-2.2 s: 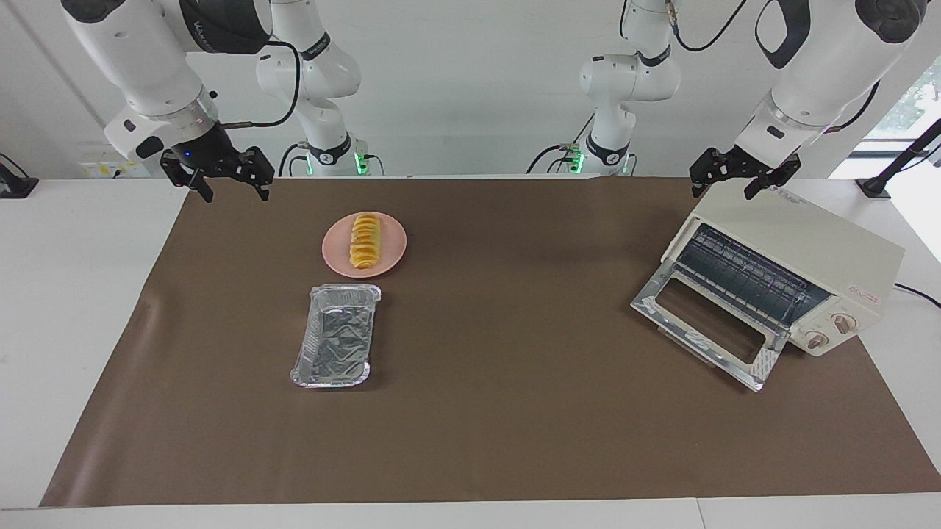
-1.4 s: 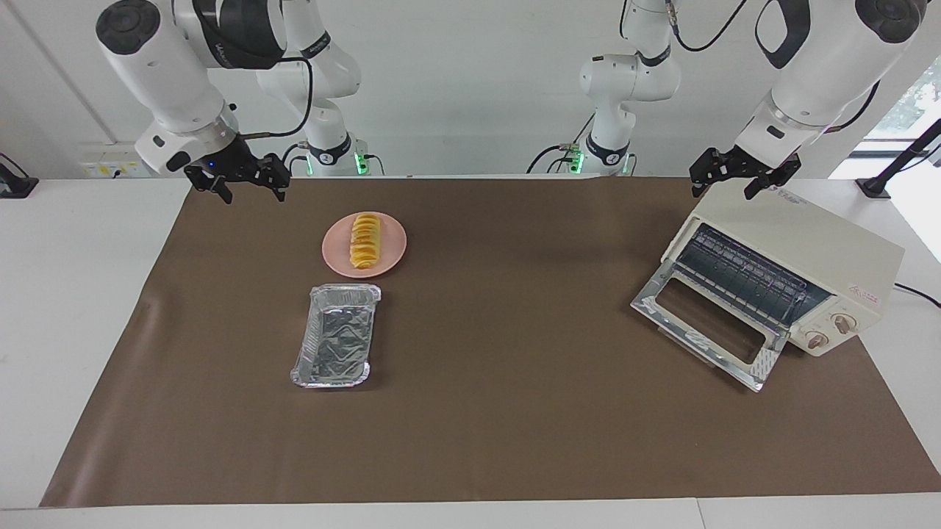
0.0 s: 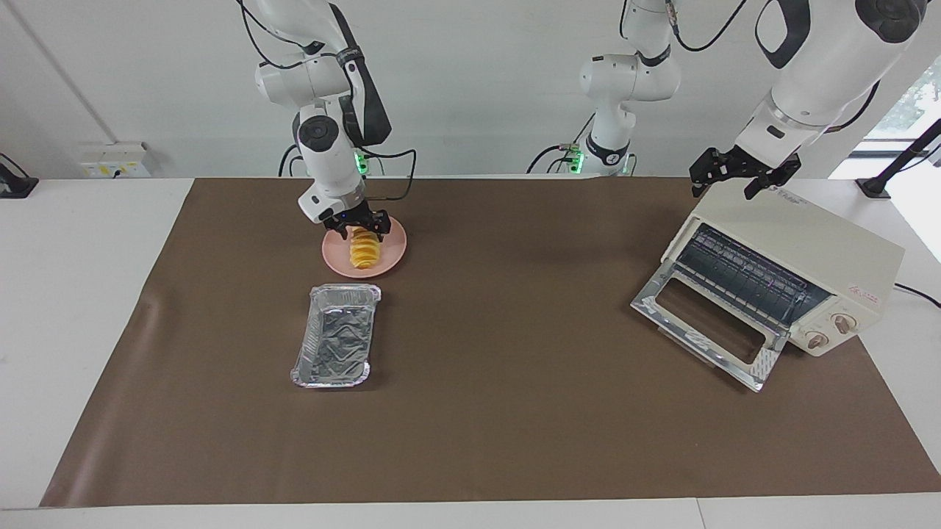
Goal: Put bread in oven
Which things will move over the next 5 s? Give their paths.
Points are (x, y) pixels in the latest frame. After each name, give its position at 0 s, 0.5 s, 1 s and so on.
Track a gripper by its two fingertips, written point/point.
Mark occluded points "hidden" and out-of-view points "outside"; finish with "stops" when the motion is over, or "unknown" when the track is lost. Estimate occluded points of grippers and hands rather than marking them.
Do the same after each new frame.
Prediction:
ridged golden bread loaf: (365, 241) (365, 242) (351, 247) (316, 269) (332, 307) (346, 327) (346, 333) (344, 332) (341, 332) (353, 330) (389, 328)
aluminium foil tray: (337, 335) (337, 335) (337, 335) (337, 335) (337, 335) (337, 335) (337, 335) (337, 335) (334, 334) (349, 331) (390, 329)
robot's right gripper: (346, 237)/(380, 239) (361, 241)/(370, 242) (359, 226)/(363, 227) (311, 275)/(315, 275) (343, 317)/(347, 317) (343, 329)/(347, 329) (320, 329)/(353, 329) (282, 323)/(322, 324) (296, 324)/(315, 324) (309, 327)/(310, 327) (391, 311)/(392, 311)

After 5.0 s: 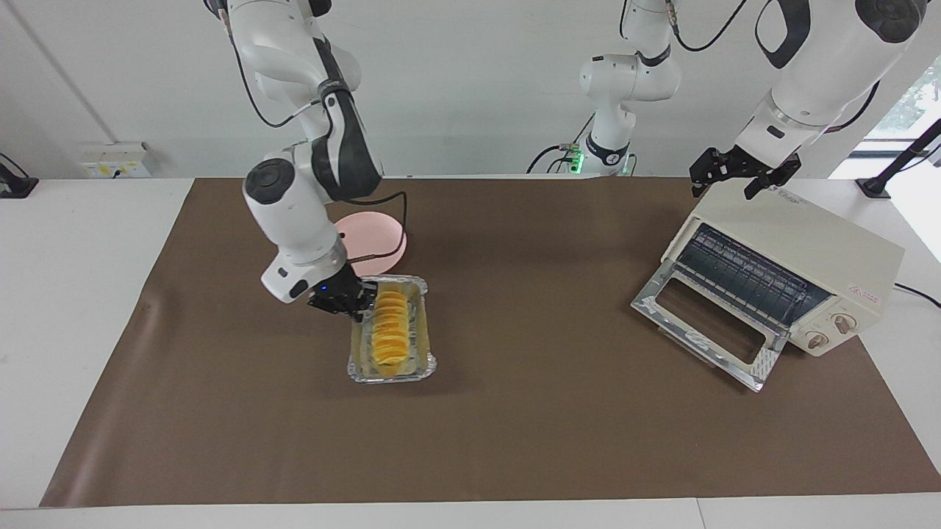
ridged golden bread loaf: (390, 328) (453, 320) (484, 331) stops
aluminium foil tray: (391, 329) (457, 320) (485, 329) stops
robot's left gripper: (699, 193)/(748, 195) (699, 193)/(748, 195) (699, 193)/(748, 195) (699, 193)/(748, 195) (699, 193)/(748, 195) (693, 187)/(742, 190) (598, 181)/(648, 187) (512, 212)/(558, 216) (471, 265)/(518, 265) (431, 308)/(474, 307) (430, 323)/(462, 322)
robot's right gripper: (393, 310)/(394, 310) (447, 315)/(447, 315) (447, 318)/(461, 317) (363, 289)/(408, 286) (248, 233)/(300, 233) (209, 212)/(259, 216) stops

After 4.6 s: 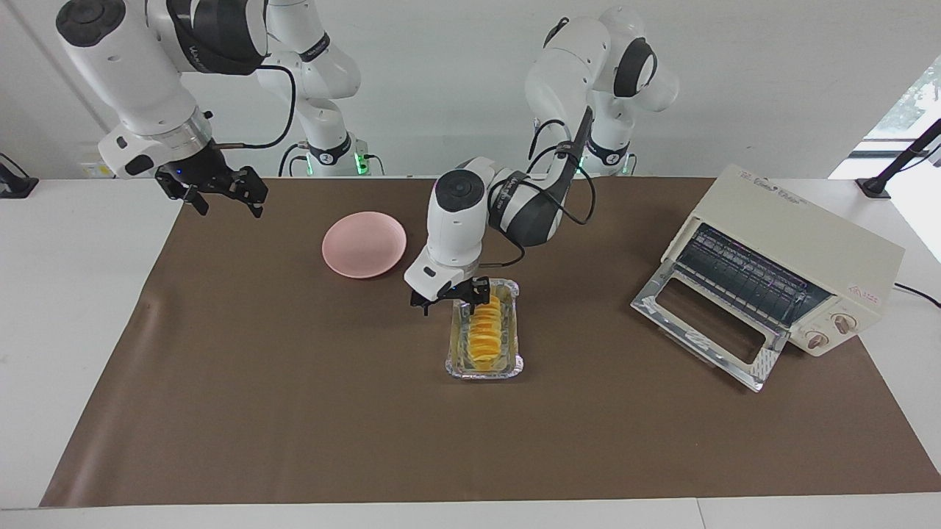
ridged golden bread loaf: (484, 331) (484, 331) (484, 331) (485, 330) (488, 328) (573, 328) (662, 317) (702, 304) (729, 292) (735, 281) (737, 275)
aluminium foil tray: (485, 329) (485, 329) (485, 329) (486, 329) (490, 328) (579, 329) (671, 317) (711, 307) (737, 296) (741, 284) (742, 278)
robot's left gripper: (427, 312)/(469, 311) (432, 324)/(463, 323) (440, 327)/(463, 326) (446, 326)/(456, 325) (464, 327)/(465, 327) (535, 328)/(536, 328) (647, 330)/(648, 330) (693, 323)/(693, 323) (719, 309)/(720, 308) (732, 298)/(732, 298) (730, 293)/(731, 292)

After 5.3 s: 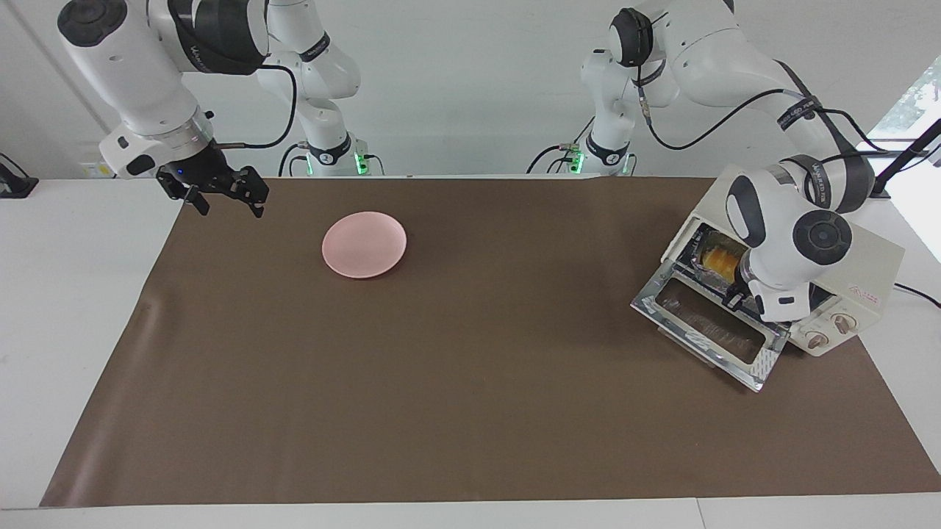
robot's left gripper: (734, 293)/(735, 292) (731, 294)/(739, 286) (731, 308)/(764, 280) (740, 263)/(789, 250) (713, 196)/(764, 200) (712, 191)/(762, 195) (712, 191)/(762, 195) (708, 193)/(758, 199) (709, 185)/(759, 190) (700, 183)/(749, 189) (703, 192)/(753, 197)

